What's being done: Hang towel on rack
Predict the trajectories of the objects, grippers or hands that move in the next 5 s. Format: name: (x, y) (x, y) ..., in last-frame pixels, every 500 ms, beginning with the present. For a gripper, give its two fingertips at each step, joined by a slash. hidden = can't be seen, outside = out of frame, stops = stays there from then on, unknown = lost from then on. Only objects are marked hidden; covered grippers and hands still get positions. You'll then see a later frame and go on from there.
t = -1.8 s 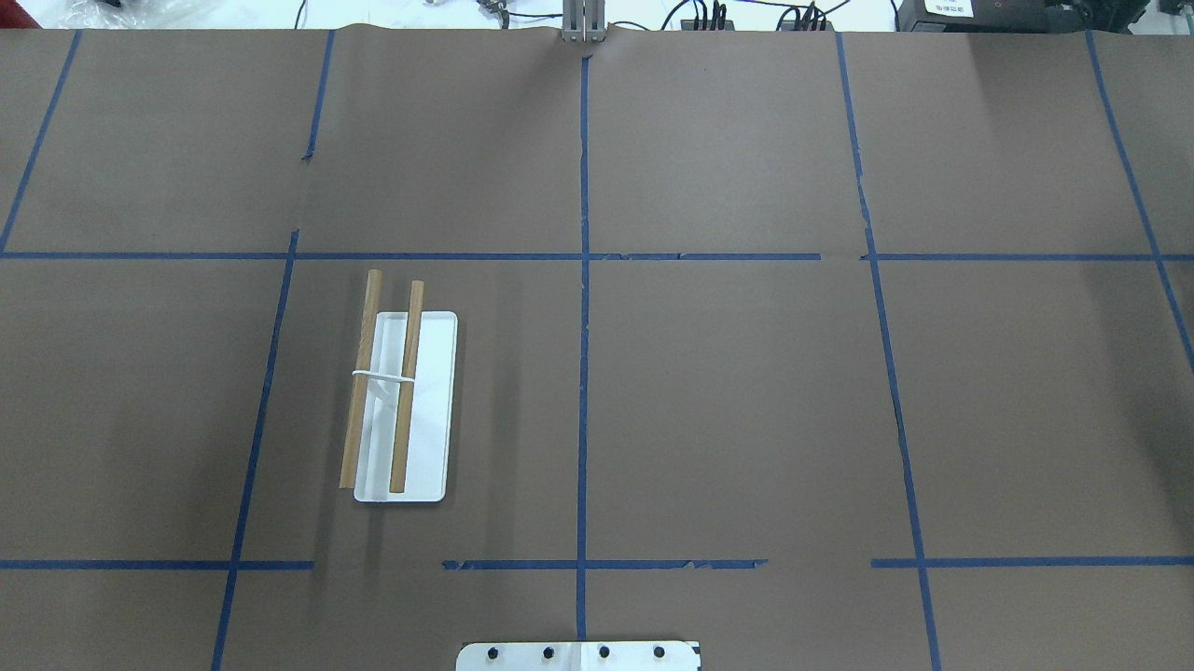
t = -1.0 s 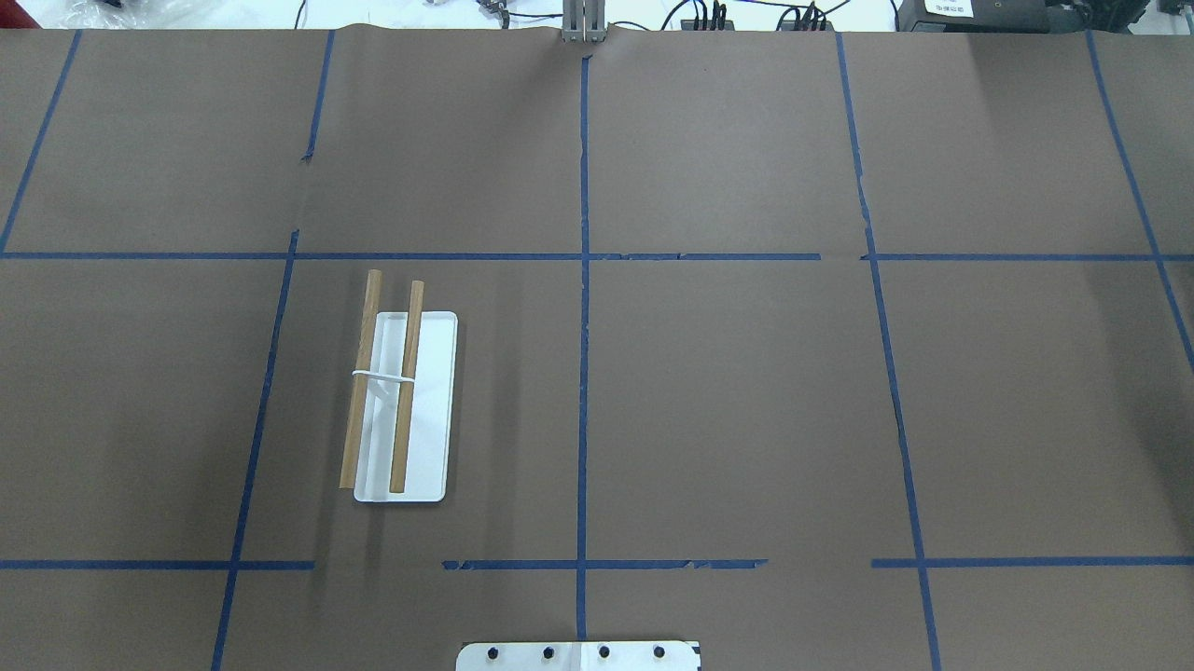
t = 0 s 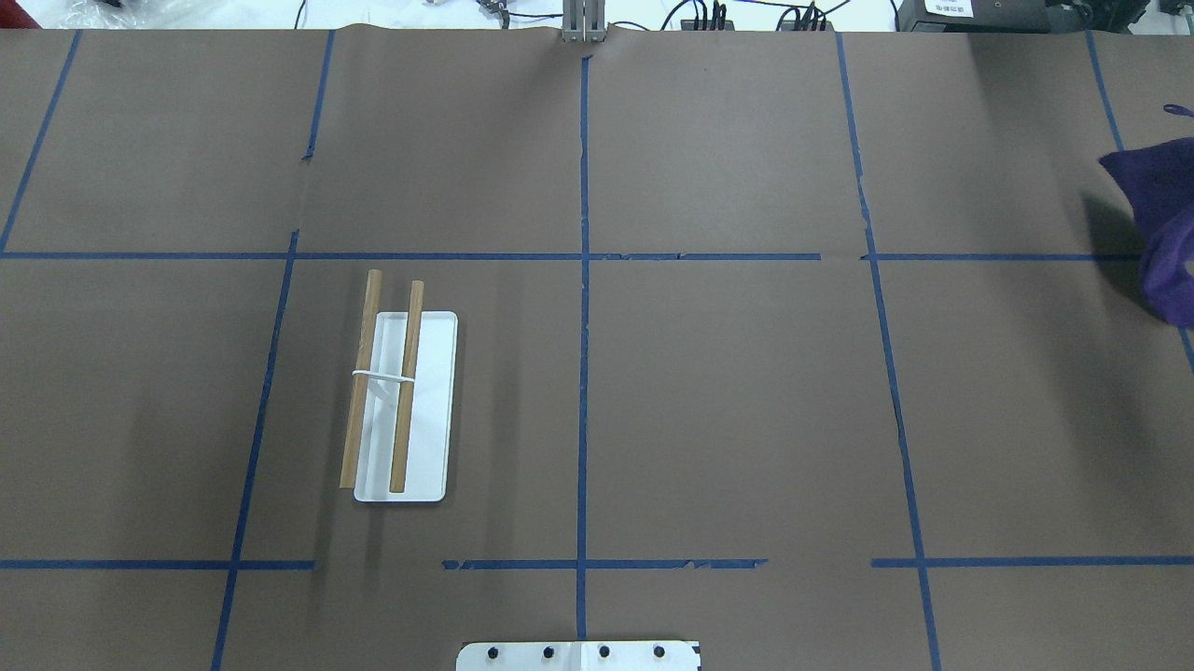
purple towel: (1160, 224) (1024, 244) (843, 253) (734, 305) (645, 314) (618, 320) (595, 307) (588, 314) (581, 321) stops
robot's left gripper: outside outside outside/(36, 117) (137, 148)/(199, 95) (263, 166)/(328, 106) (370, 196)/(437, 121) (460, 230)/(527, 147) (491, 252)/(557, 171) (516, 276)/(575, 206) (535, 273)/(571, 232) (552, 255)/(554, 254)
robot's right gripper: outside (1121, 141)/(1124, 141) (903, 174)/(906, 174) (750, 232)/(752, 232) (654, 258)/(656, 257) (608, 258)/(610, 257) (590, 257)/(592, 256) (569, 264)/(571, 262) (557, 261)/(559, 259) stops

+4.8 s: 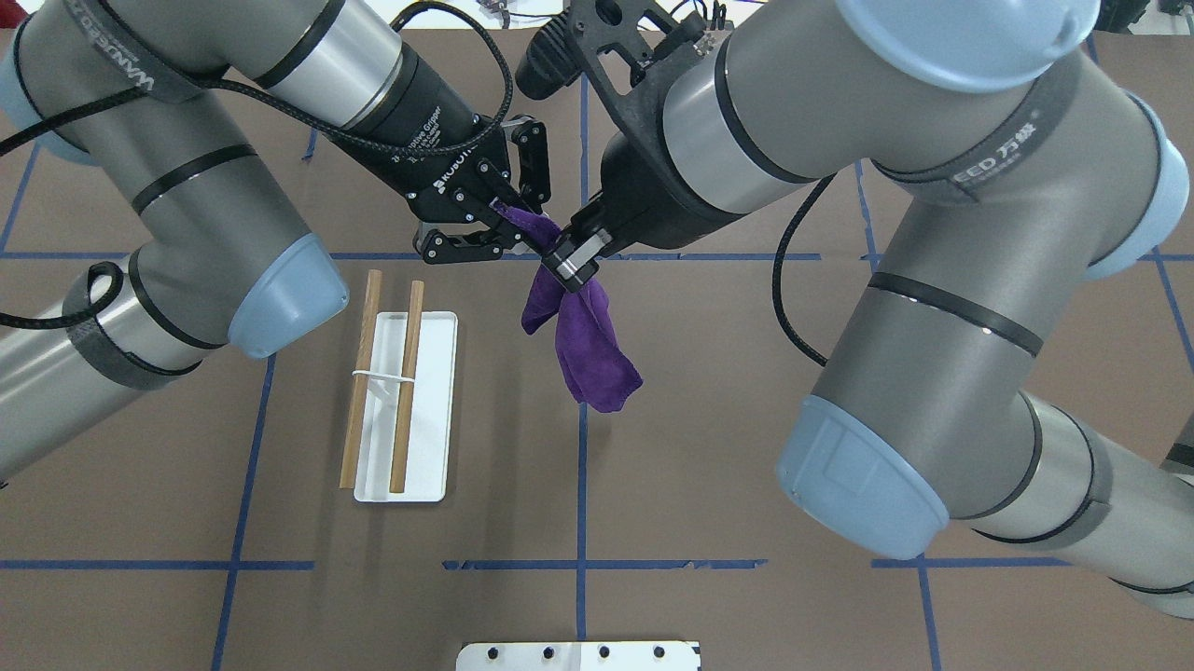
purple towel: (580, 321) (577, 315) (550, 330) (520, 347) (491, 363) (419, 352) (340, 336) (362, 340) (390, 345) stops
robot's left gripper: (553, 255)/(555, 253) (551, 256)/(553, 254) (551, 256)/(552, 255) (539, 254)/(541, 253) (460, 298)/(461, 297) (340, 307)/(342, 306) (206, 287)/(207, 287) (181, 296)/(209, 284) (142, 292)/(212, 265) outside/(58, 216) outside
robot's right gripper: (557, 256)/(559, 254) (560, 243)/(564, 238) (548, 252)/(596, 203) (666, 263)/(733, 192) (824, 222)/(894, 170) (858, 212)/(929, 167) (867, 213)/(939, 170) (881, 213)/(953, 171) (940, 202)/(1015, 168) (1087, 194)/(1167, 175) outside

